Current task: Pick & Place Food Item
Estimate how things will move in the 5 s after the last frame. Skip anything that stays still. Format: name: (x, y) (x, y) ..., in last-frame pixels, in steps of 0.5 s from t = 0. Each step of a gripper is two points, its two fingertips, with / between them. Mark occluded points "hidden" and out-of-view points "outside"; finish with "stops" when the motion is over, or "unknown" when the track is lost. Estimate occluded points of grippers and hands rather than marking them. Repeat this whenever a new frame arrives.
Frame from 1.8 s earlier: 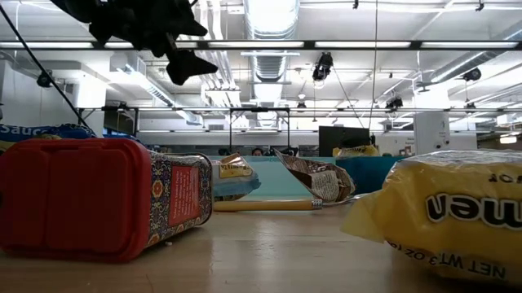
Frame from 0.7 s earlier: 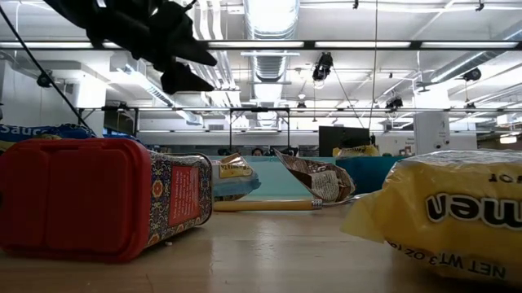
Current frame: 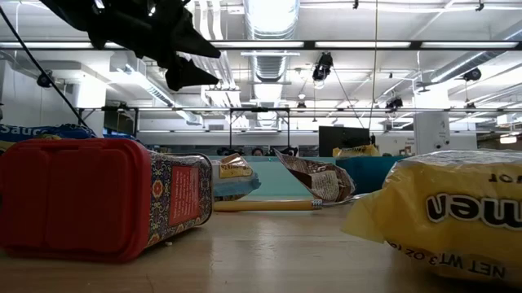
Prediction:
gray-handled metal spoon: hidden hidden (502, 131) (444, 65) (378, 24) (345, 17) hidden hidden hidden hidden (247, 1)
robot's left gripper: (218, 82)/(220, 56) (220, 77)/(217, 47) (224, 68)/(221, 36) (242, 35)/(226, 2) (278, 28)/outside (303, 23)/outside (291, 15)/outside outside (257, 1)/outside outside outside
robot's right gripper: outside outside outside (470, 99)/(471, 99) (381, 44)/(383, 45) (350, 38)/(352, 39) (309, 1)/(311, 3) outside outside outside outside

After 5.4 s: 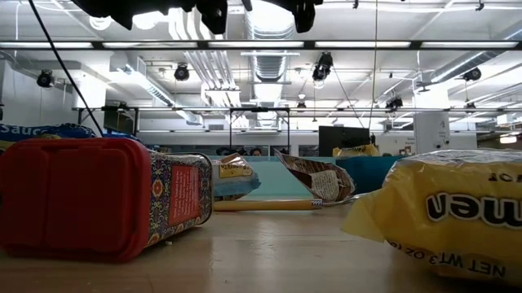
gray-handled metal spoon: (245, 1) (240, 1) (239, 1) (240, 1) (241, 2) (242, 2) (244, 3) (240, 14) (202, 54) (130, 121) hidden
robot's left gripper: outside outside outside outside (265, 0)/outside outside outside (253, 5)/(252, 1) (201, 75)/(202, 73) (144, 129)/(144, 128) (120, 169)/(120, 170)
robot's right gripper: outside outside outside outside outside outside outside/(241, 3) (254, 44)/(264, 61) (283, 83)/(293, 97) (301, 80)/(306, 97) (303, 72)/(307, 91)

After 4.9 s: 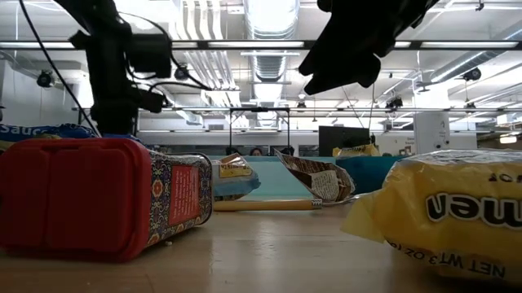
robot's left gripper: (121, 164)/(121, 165) (112, 190)/(112, 191) (119, 189)/(120, 189) (127, 167)/(134, 167) (180, 110)/(184, 99) (185, 99)/(184, 88) (185, 87)/(182, 77) stops
robot's right gripper: (302, 74)/(306, 92) (310, 54)/(312, 80) (322, 42)/(321, 72) (318, 59)/(322, 82) (302, 61)/(314, 76) (273, 117)/(297, 112) (264, 148)/(292, 135) (280, 161)/(309, 146) (276, 183)/(305, 166) (292, 188)/(304, 180) (298, 159)/(298, 159)

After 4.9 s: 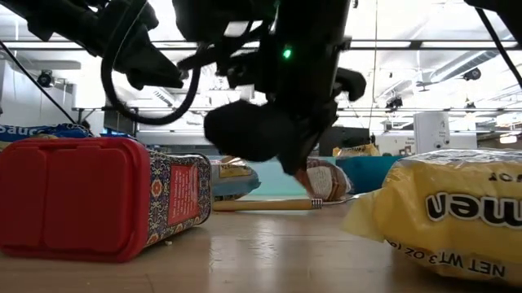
orange taco seasoning packet: (318, 177) (300, 145) (295, 102) (312, 84) (303, 111) (291, 142) (295, 157) (299, 167) stops
robot's right gripper: (292, 169)/(292, 169) (292, 116)/(292, 116) (317, 73)/(317, 73) (308, 56)/(308, 56) (299, 88)/(299, 88) (288, 125)/(288, 125) (293, 137)/(293, 137) (300, 150)/(300, 150) (300, 149)/(300, 150) (298, 146)/(309, 149) (315, 99)/(326, 104)

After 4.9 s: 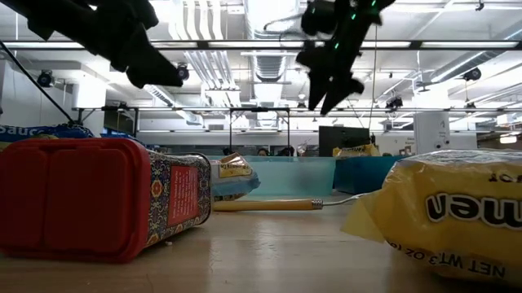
wooden-handled slotted spoon: (308, 203) (308, 203) (308, 203) (308, 203) (308, 203) (308, 203) (313, 199) (325, 189) (328, 116) (310, 68) (303, 62)
robot's left gripper: (183, 83)/(179, 73) (183, 83)/(180, 69) (182, 86)/(178, 72) (176, 94)/(171, 82) (176, 95)/(170, 83) (176, 95)/(170, 83) (175, 96)/(170, 84) (175, 96)/(170, 84) (186, 77)/(181, 60) (213, 72)/(213, 47) (227, 55)/(223, 23)
robot's right gripper: (310, 109)/(321, 114) (328, 87)/(337, 94) (332, 87)/(339, 95) (318, 123)/(316, 127) (331, 180)/(325, 179) (325, 190)/(319, 190) (329, 224)/(323, 219) (345, 199)/(344, 199) (335, 128)/(334, 128) (310, 70)/(310, 69) (306, 68)/(306, 67)

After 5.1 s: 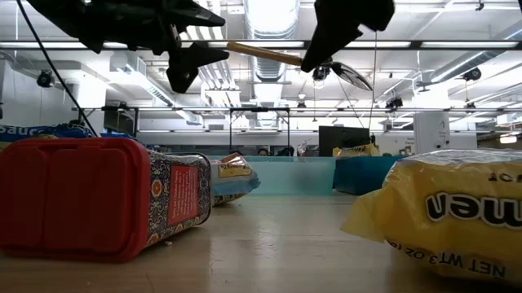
wooden-handled slotted spoon: (303, 63) (288, 57) (279, 53) (276, 53) (277, 55) (277, 58) (277, 58) (259, 74) (202, 89) (154, 113) (130, 129)
robot's left gripper: (227, 54)/(223, 22) (229, 57)/(226, 27) (231, 52)/(228, 20) (254, 67)/(255, 37) (250, 63)/(250, 34) (249, 52)/(249, 48) (249, 51)/(249, 47) (237, 65)/(237, 62) (178, 76)/(178, 73) (136, 92)/(137, 90) (107, 112)/(109, 111)
robot's right gripper: (305, 70)/(305, 69) (291, 65)/(291, 64) (282, 58)/(283, 58) (279, 59)/(280, 58) (280, 60)/(280, 60) (280, 63)/(280, 62) (278, 63)/(280, 61) (279, 66)/(285, 61) (298, 70)/(303, 66) (319, 65)/(323, 61) (322, 64)/(327, 61)

